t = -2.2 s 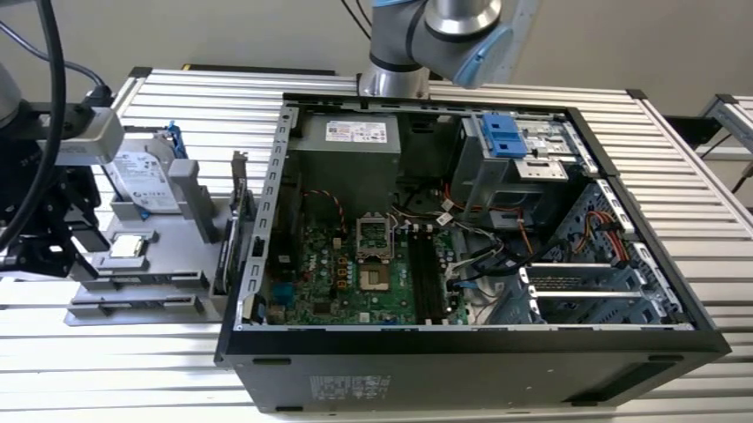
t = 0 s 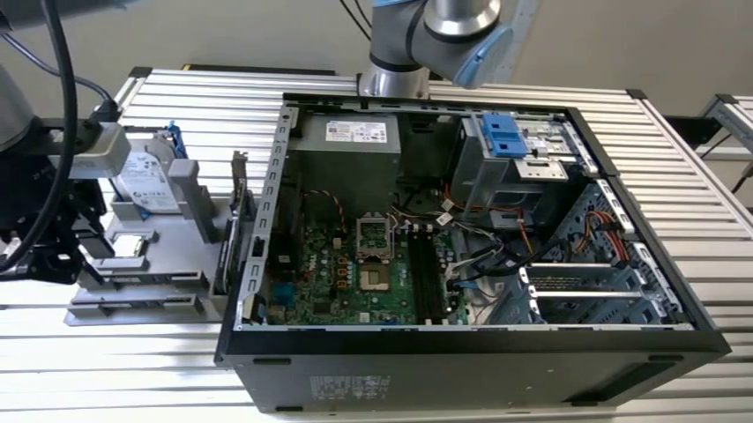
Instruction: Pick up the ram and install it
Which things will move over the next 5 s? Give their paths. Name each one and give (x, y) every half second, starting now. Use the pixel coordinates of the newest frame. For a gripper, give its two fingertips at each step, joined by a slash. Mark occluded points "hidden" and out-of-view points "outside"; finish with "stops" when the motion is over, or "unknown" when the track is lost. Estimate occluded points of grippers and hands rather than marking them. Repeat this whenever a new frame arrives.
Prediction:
gripper: (79, 302)/(108, 233) (81, 304)/(110, 235) (84, 306)/(112, 237) (87, 307)/(114, 238) (90, 309)/(117, 240) (93, 311)/(119, 243) (95, 313)/(120, 245) (97, 315)/(122, 247) (100, 317)/(124, 250) stops

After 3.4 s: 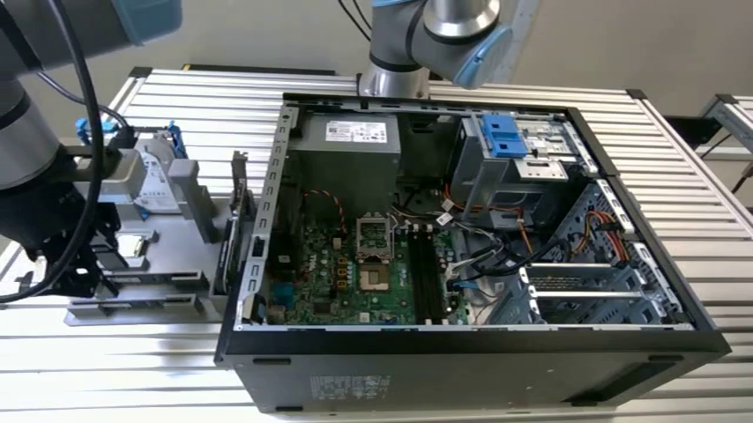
gripper: (97, 314)/(122, 247) (99, 316)/(124, 249) (101, 318)/(125, 251) (102, 319)/(126, 252) (103, 319)/(126, 253) (103, 320)/(127, 254) (105, 321)/(128, 255) (106, 323)/(129, 257) (107, 324)/(130, 258) stops

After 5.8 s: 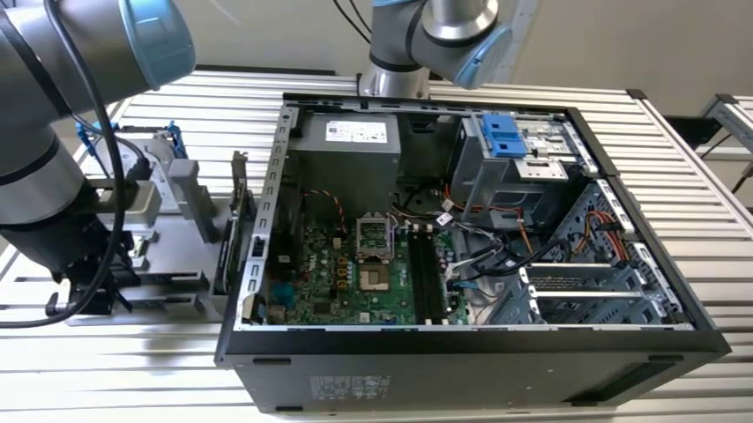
gripper: (113, 329)/(135, 264) (114, 330)/(136, 265) (116, 332)/(137, 267) (133, 304)/(133, 304) (134, 305)/(134, 305) (134, 306)/(134, 306) (135, 306)/(135, 306) (136, 306)/(136, 306) (136, 305)/(136, 305) (133, 302)/(133, 302) (129, 298)/(129, 298)

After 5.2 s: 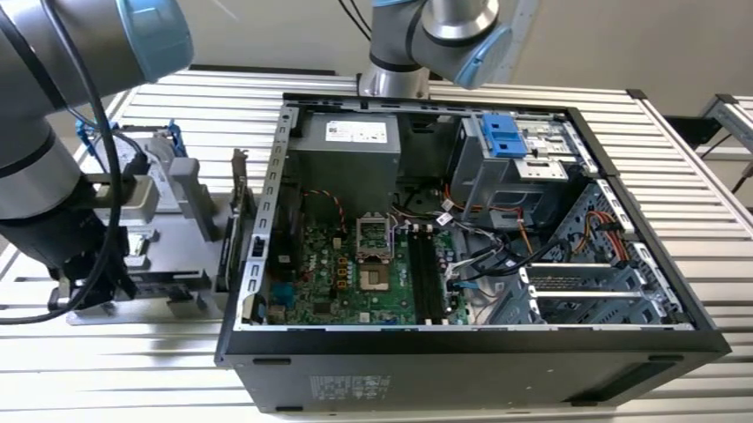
black RAM stick: (125, 293) (118, 287) (114, 283) (110, 280) (107, 277) (104, 274) (100, 269) (97, 264) (93, 258) (88, 251) (85, 246)
gripper: (127, 296)/(127, 296) (122, 290)/(122, 290) (118, 286)/(118, 286) (116, 283)/(116, 283) (113, 280)/(113, 280) (110, 276)/(110, 276) (106, 271)/(106, 271) (102, 267)/(102, 267) (97, 261)/(97, 261) (91, 255)/(91, 255) (86, 249)/(86, 249)

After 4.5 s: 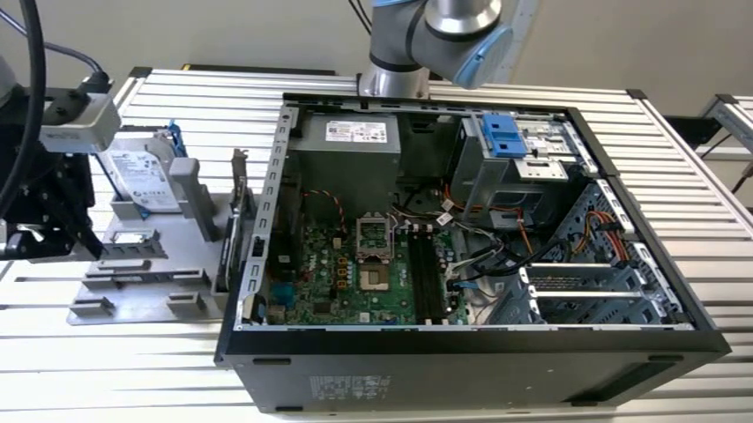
black RAM stick: (88, 251) (85, 246) (82, 241) (79, 236) (75, 230) (70, 223) (64, 218) (60, 213) (55, 208) (51, 203) (46, 197)
gripper: (91, 255)/(91, 255) (86, 249)/(86, 249) (81, 244)/(81, 244) (77, 238)/(77, 238) (71, 232)/(71, 232) (67, 227)/(67, 227) (62, 222)/(62, 222) (58, 217)/(58, 217) (53, 211)/(53, 211) (48, 206)/(48, 206) (44, 201)/(44, 201)

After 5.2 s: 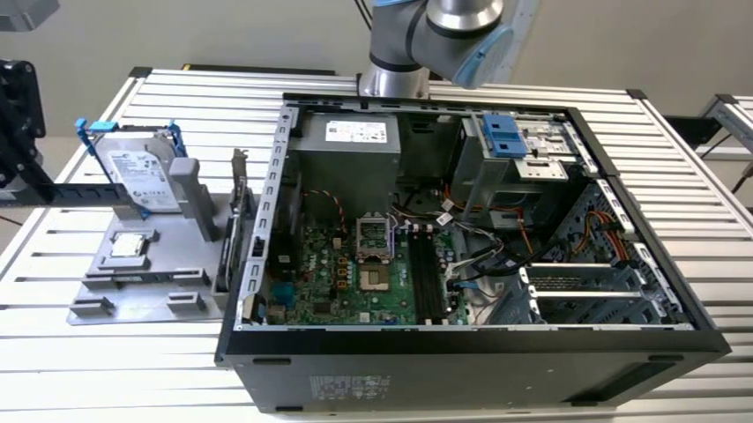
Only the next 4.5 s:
black RAM stick: (44, 195) (41, 192) (41, 192) (45, 192) (51, 192) (55, 192) (61, 192) (66, 192) (70, 192) (73, 192)
gripper: (42, 198)/(42, 198) (40, 196)/(40, 196) (40, 195)/(40, 195) (45, 195)/(45, 195) (51, 195)/(51, 195) (56, 195)/(56, 195) (61, 195)/(61, 195) (66, 195)/(66, 195) (72, 195)/(72, 195) (77, 195)/(77, 195)

